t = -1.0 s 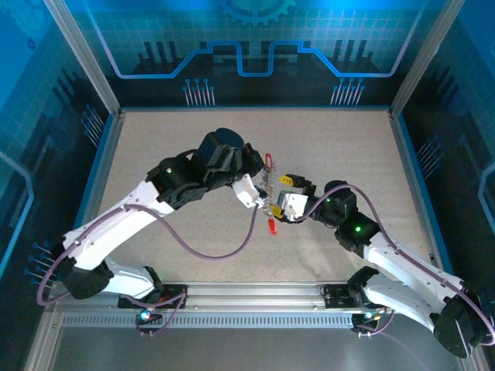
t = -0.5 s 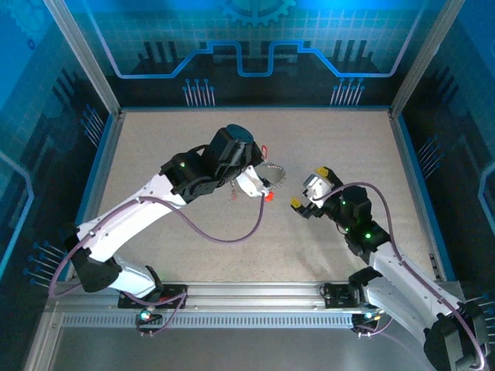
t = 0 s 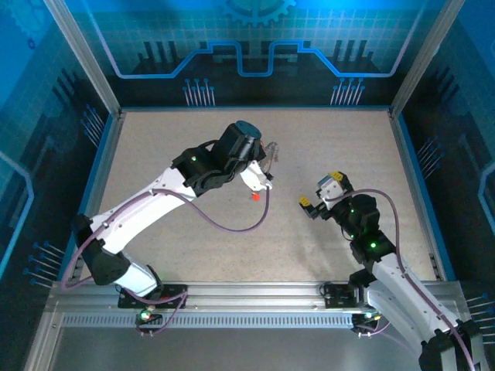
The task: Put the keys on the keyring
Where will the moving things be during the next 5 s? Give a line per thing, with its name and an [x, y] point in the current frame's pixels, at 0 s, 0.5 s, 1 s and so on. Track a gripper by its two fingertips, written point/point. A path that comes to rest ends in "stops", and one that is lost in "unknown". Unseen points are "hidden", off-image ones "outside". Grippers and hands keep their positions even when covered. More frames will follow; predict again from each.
metal keyring with tagged keys: [258, 163] [270, 179] [270, 189] [259, 196] [243, 193] [239, 192] stops
robot's left gripper: [255, 146]/[255, 146] [266, 162]/[266, 162] [265, 169]/[265, 169] [242, 178]/[242, 178] [220, 181]/[220, 181] [211, 190]/[211, 190] [199, 185]/[202, 192] [171, 169]/[196, 179] [169, 178]/[194, 181] [164, 173]/[189, 173] [162, 173]/[188, 173]
robot's right gripper: [304, 194]/[328, 175] [312, 190]/[340, 174] [312, 193]/[339, 176] [312, 195]/[339, 178] [310, 195]/[337, 178] [310, 193]/[336, 177] [317, 184]/[345, 172] [323, 189]/[351, 183] [317, 182]/[343, 176] [318, 173]/[343, 168] [317, 174]/[342, 169]

